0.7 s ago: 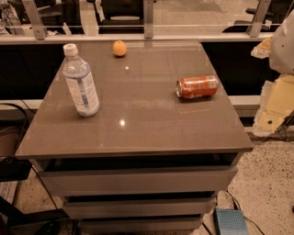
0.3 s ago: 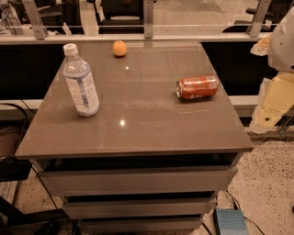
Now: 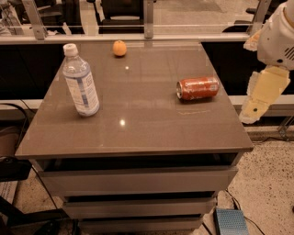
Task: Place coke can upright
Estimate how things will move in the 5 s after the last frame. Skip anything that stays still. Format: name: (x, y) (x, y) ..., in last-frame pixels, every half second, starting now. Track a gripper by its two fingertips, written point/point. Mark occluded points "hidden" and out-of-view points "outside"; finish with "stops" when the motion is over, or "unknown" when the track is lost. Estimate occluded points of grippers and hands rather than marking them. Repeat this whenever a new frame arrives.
red coke can: (198, 89) (198, 88) (197, 88) (197, 87) (198, 88) (198, 88) (198, 88) (198, 88) (197, 87) (196, 84) (196, 75)
robot gripper: (247, 120)/(246, 46) (225, 107)/(226, 44) (209, 103)/(210, 47) (196, 104)/(195, 53) (190, 105)/(187, 56) (188, 105)/(182, 59) (187, 107)/(181, 62) (187, 107)/(182, 66) (185, 102)/(182, 73) (184, 95)/(182, 74) (183, 85)/(181, 65)

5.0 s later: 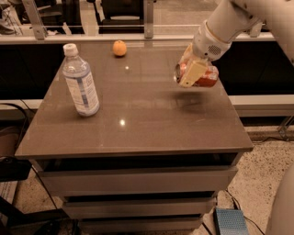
red coke can: (196, 75) (193, 65) (191, 61) (188, 63) (187, 73) (188, 81) (189, 82) stops
robot gripper: (183, 85)/(181, 65) (180, 70)/(182, 50) (179, 61)/(184, 43) (178, 59)/(185, 44) (179, 68)/(187, 55) (181, 76)/(190, 64) (181, 78)/(191, 66) (182, 79)/(192, 66) (186, 83)/(196, 67) (195, 92)/(205, 67) (213, 98)/(223, 67)

